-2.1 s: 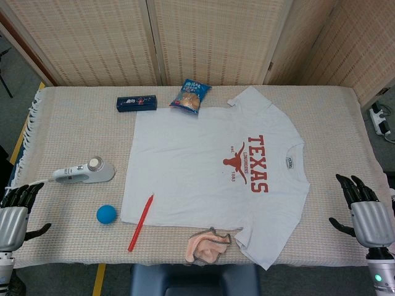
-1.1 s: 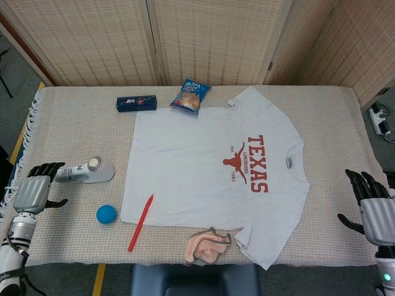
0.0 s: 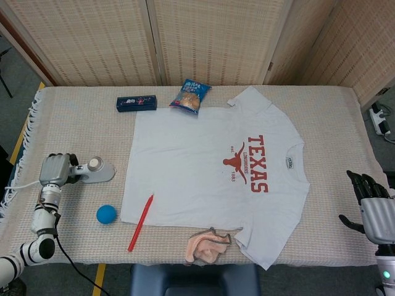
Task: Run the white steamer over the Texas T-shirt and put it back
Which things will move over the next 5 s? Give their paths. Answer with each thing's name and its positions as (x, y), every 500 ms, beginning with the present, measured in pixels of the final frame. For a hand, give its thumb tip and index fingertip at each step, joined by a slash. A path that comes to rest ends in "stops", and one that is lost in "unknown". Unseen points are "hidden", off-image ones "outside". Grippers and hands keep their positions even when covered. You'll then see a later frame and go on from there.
white handheld steamer: (86, 173) (91, 173) (103, 167) (137, 166) (170, 171) (169, 170) (144, 163) (122, 157) (147, 159) (160, 162) (164, 171)
left hand: (80, 176)/(77, 163) (86, 178)/(83, 165) (96, 172)/(93, 159) (128, 170)/(128, 156) (163, 173)/(164, 160) (163, 173)/(164, 160) (138, 165)/(137, 152) (117, 160)/(114, 147) (140, 160)/(140, 147) (155, 163)/(155, 150) (158, 173)/(160, 160)
right hand: (339, 216)/(347, 171) (334, 218)/(339, 173) (305, 219)/(300, 181) (271, 210)/(256, 189) (258, 214)/(243, 196) stops

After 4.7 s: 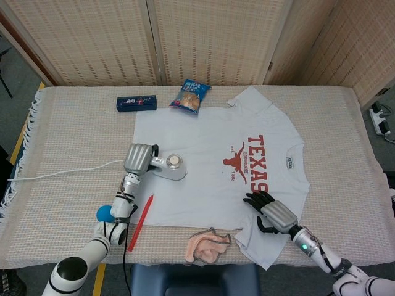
white handheld steamer: (161, 166) (165, 174) (168, 184) (161, 164) (160, 167) (164, 180) (157, 183) (116, 164) (84, 162) (73, 167) (81, 167)
left hand: (156, 167)/(157, 155) (160, 177)/(161, 164) (159, 186)/(163, 173) (154, 168)/(155, 155) (155, 171)/(155, 158) (158, 184)/(160, 171) (148, 186)/(151, 173) (109, 170)/(107, 156) (79, 170)/(74, 157) (68, 172)/(62, 160) (70, 170)/(57, 144)
right hand: (258, 216)/(243, 199) (258, 217)/(243, 200) (258, 218)/(242, 200) (258, 218)/(243, 200) (258, 219)/(243, 201) (258, 219)/(242, 202) (263, 216)/(247, 197) (275, 209)/(260, 187) (286, 205)/(272, 182) (293, 202)/(280, 178) (302, 200)/(295, 172)

